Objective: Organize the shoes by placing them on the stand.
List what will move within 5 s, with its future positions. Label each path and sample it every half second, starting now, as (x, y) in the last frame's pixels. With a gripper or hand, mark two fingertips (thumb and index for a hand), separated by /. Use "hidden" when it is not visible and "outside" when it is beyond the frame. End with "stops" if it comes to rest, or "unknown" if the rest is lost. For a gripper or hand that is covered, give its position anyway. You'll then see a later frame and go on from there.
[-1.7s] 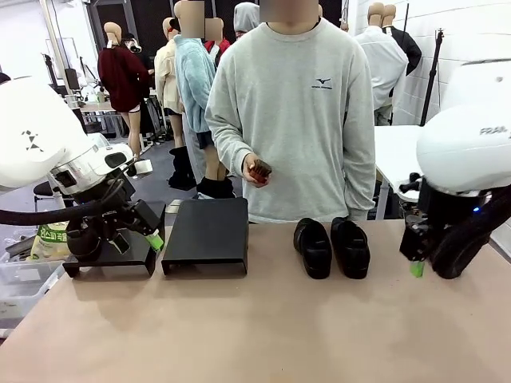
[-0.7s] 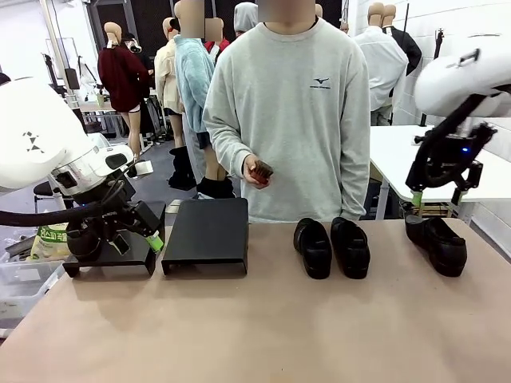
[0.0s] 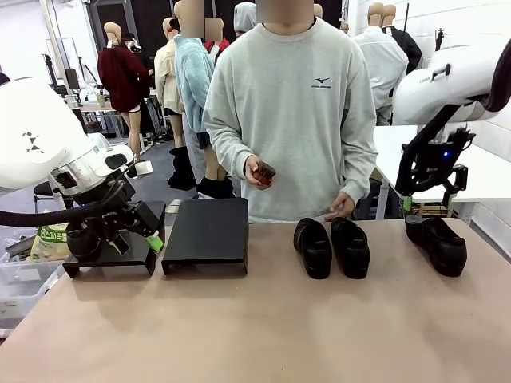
black leather shoe with strap: (438, 244) (438, 244) (438, 244) (438, 244) (438, 244) (438, 244) (438, 244) (438, 244) (437, 238) (433, 236) (426, 247)
black loafer: (350, 247) (349, 244) (347, 241) (338, 226) (301, 167) (286, 146) (284, 151) (282, 152) (282, 144) (287, 139) (296, 136)
red-brown shoe brush: (264, 173) (264, 172) (264, 171) (263, 171) (257, 173) (254, 173) (253, 173) (253, 157) (257, 136) (265, 126) (284, 115)
hand on the left: (257, 169)/(273, 182) (257, 168)/(273, 181) (257, 167)/(272, 179) (255, 167)/(271, 178) (247, 170)/(267, 179) (243, 171)/(265, 180) (242, 171)/(265, 180) (252, 166)/(265, 166) (259, 147)/(266, 155) (267, 126)/(270, 139) (285, 101)/(281, 118)
hand on the right: (331, 209)/(326, 219) (331, 207)/(333, 219) (331, 206)/(339, 218) (328, 196)/(339, 210) (309, 152)/(310, 171) (300, 136)/(297, 157) (298, 137)/(296, 159) (296, 137)/(296, 162) (299, 137)/(294, 162) (304, 135)/(298, 158) (313, 136)/(295, 155)
robot's right gripper: (445, 209)/(408, 211) (440, 227)/(405, 227) (440, 235)/(406, 235) (436, 241)/(403, 241) (436, 241)/(403, 241) (434, 243)/(407, 244) (427, 245)/(418, 246) (426, 245)/(424, 245) (426, 228)/(424, 228) (419, 240)/(417, 240) (418, 236)/(416, 236)

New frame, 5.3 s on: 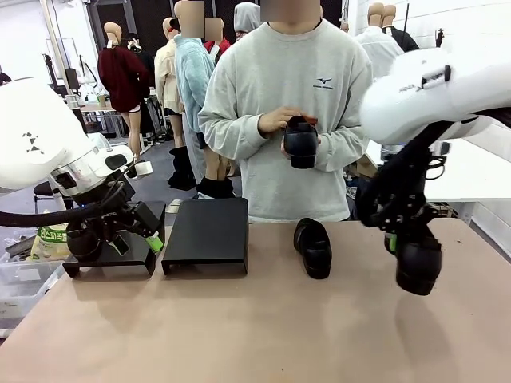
black leather shoe with strap: (413, 256) (370, 286) (330, 307) (301, 298) (289, 306) (283, 326) stops
black loafer: (301, 142) (299, 144) hidden hidden hidden hidden hidden hidden (313, 149) stops
red-brown shoe brush: (299, 122) (287, 109) hidden hidden (293, 110) (295, 110) hidden hidden hidden hidden hidden
hand on the left: (302, 113)/(295, 120) (295, 97)/(290, 107) (288, 106)/(285, 117) outside (298, 100)/(291, 112) (301, 104)/(299, 117) outside outside outside outside outside
robot's left gripper: (157, 250)/(126, 252) (157, 250)/(126, 252) (157, 250)/(127, 252) (157, 250)/(127, 252) (157, 250)/(127, 252) (157, 250)/(127, 252) (157, 250)/(127, 252) (157, 250)/(126, 252) (157, 250)/(126, 252) (168, 251)/(137, 252) (237, 282)/(198, 281)
robot's right gripper: (400, 248)/(398, 248) (355, 275)/(353, 274) (313, 301)/(311, 301) (284, 294)/(282, 294) (272, 305)/(270, 305) (277, 312)/(257, 314) (286, 294)/(245, 294) (290, 292)/(246, 292) (293, 274)/(250, 278) (371, 246)/(329, 250) (420, 276)/(377, 276)

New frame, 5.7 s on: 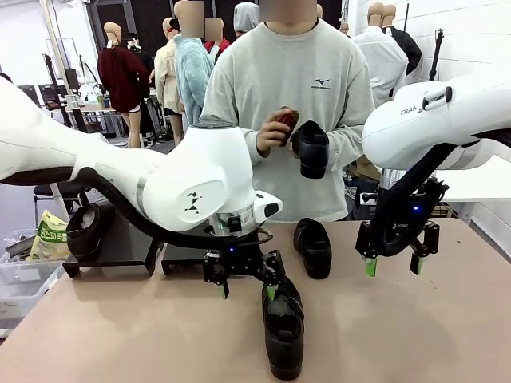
black leather shoe with strap: (283, 326) (283, 326) (283, 326) (281, 320) (269, 292) (256, 265) (159, 229) (131, 220) (131, 217) stops
red-brown shoe brush: (287, 127) (282, 139) (290, 139) (276, 156) (297, 147) (317, 139) (319, 119) (319, 129) (315, 126) (310, 119) (311, 119)
hand on the left: (290, 110)/(289, 128) (280, 126)/(283, 144) (291, 125)/(291, 140) (267, 148)/(279, 163) (291, 139)/(303, 150) (315, 130)/(327, 137) (320, 110)/(331, 117) (316, 121)/(329, 127) (310, 120)/(323, 121) (304, 114)/(317, 109) (308, 114)/(319, 117)
robot's left gripper: (270, 299)/(229, 296) (278, 318)/(235, 316) (290, 327)/(250, 328) (283, 330)/(262, 331) (269, 333)/(267, 333) (250, 285)/(249, 285) (129, 232)/(127, 232) (107, 228)/(105, 228) (107, 228)/(106, 228) (115, 223)/(113, 223) (117, 225)/(116, 225)

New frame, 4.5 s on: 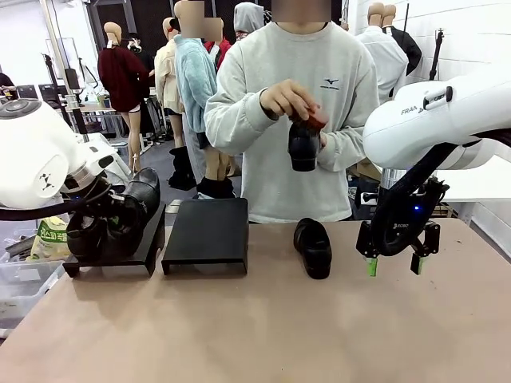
black leather shoe with strap: (133, 214) (133, 214) (133, 219) (132, 223) stops
black loafer: (304, 144) (303, 147) (305, 146) (300, 143) (298, 139) (295, 135) (296, 136) (298, 138) (299, 140) (301, 136) (301, 136)
red-brown shoe brush: (310, 119) (311, 119) (295, 102) (277, 108) (273, 139) (268, 170) (278, 97) (277, 80) (275, 63) (289, 171) (296, 178)
hand on the left: (304, 114)/(317, 109) (308, 114)/(319, 117) (289, 102)/(300, 101) (268, 101)/(279, 111) (267, 130)/(274, 142) (265, 158)/(269, 174) (272, 90)/(283, 96) (271, 70)/(280, 80) (270, 50)/(276, 65) (289, 162)/(293, 177) (289, 176)/(304, 188)
hand on the right: (323, 140)/(290, 148) (324, 140)/(289, 148) (324, 139)/(288, 147) (320, 135)/(284, 148) (317, 131)/(283, 146) (314, 127)/(281, 144) (315, 129)/(282, 144) (317, 130)/(283, 146) stops
robot's left gripper: (115, 223)/(113, 223) (117, 225)/(116, 225) (119, 228)/(118, 229) (122, 225)/(112, 226) (125, 211)/(99, 212) (126, 205)/(92, 204) (126, 206)/(92, 205) (131, 202)/(97, 200) (147, 209)/(107, 206) (158, 246)/(120, 256) (142, 235)/(104, 247)

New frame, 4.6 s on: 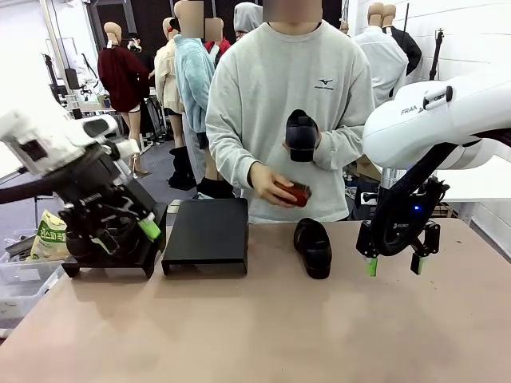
black loafer: (302, 136) (301, 136) (301, 138) (300, 135) (297, 125) (294, 115) (293, 110) (311, 109) (328, 126) (344, 143) (354, 166)
red-brown shoe brush: (292, 192) (297, 175) (271, 168) (256, 161) (258, 154) (259, 148) hidden (226, 107) (223, 114) (221, 120) (220, 123)
hand on the left: (292, 184)/(296, 199) (288, 174)/(306, 185) (261, 166)/(280, 178) (246, 158)/(265, 170) (249, 149)/(267, 162) (257, 141)/(272, 153) (265, 133)/(274, 140) (218, 116)/(237, 113) (215, 124)/(233, 121) (212, 131)/(230, 128) (210, 134)/(229, 131)
hand on the right: (319, 133)/(284, 145) (319, 133)/(284, 144) (319, 133)/(285, 145) (319, 133)/(286, 146) outside outside outside (325, 116)/(303, 124) outside outside outside
robot's right gripper: (414, 273)/(372, 274) (414, 273)/(372, 274) (397, 261)/(355, 265) (363, 250)/(325, 255) (326, 240)/(292, 251) (312, 239)/(280, 248) (309, 236)/(277, 245) (310, 239)/(279, 245) (310, 244)/(282, 250) (303, 249)/(291, 252) (300, 251)/(299, 251)

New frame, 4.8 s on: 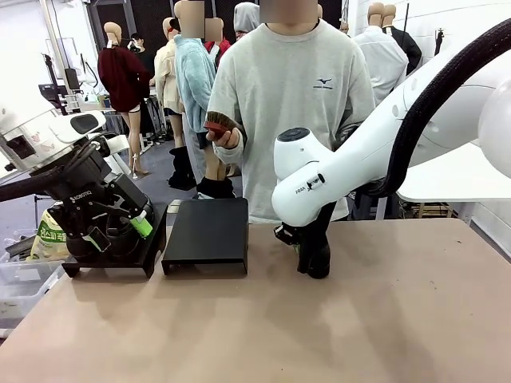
black loafer: (354, 153) (354, 185) (355, 216) (355, 248) stops
black loafer: (313, 248) (313, 248) (313, 248) (313, 248) (312, 246) (312, 245) (321, 251) (326, 267) (315, 291) (304, 313) (289, 326)
red-brown shoe brush: (220, 124) (220, 120) (220, 117) (220, 113) (218, 114) (216, 112) (216, 109) (216, 107) hidden hidden hidden
hand on the left: (210, 136)/(228, 132) (211, 131)/(229, 128) (212, 126)/(229, 123) (212, 121)/(230, 119) (210, 122)/(228, 120) (208, 121)/(226, 119) (208, 118)/(225, 116) (208, 117)/(225, 114) outside outside outside
hand on the right: outside outside outside (347, 221)/(363, 227) (341, 212)/(349, 219) outside outside outside outside outside outside
robot's right gripper: (301, 251)/(298, 251) (300, 251)/(299, 251) (301, 250)/(300, 251) (301, 250)/(300, 251) (300, 250)/(299, 250) (300, 248)/(298, 248) (300, 242)/(298, 243) (321, 267)/(320, 267) (320, 266)/(318, 266) (282, 315)/(280, 315) (271, 325)/(269, 325)

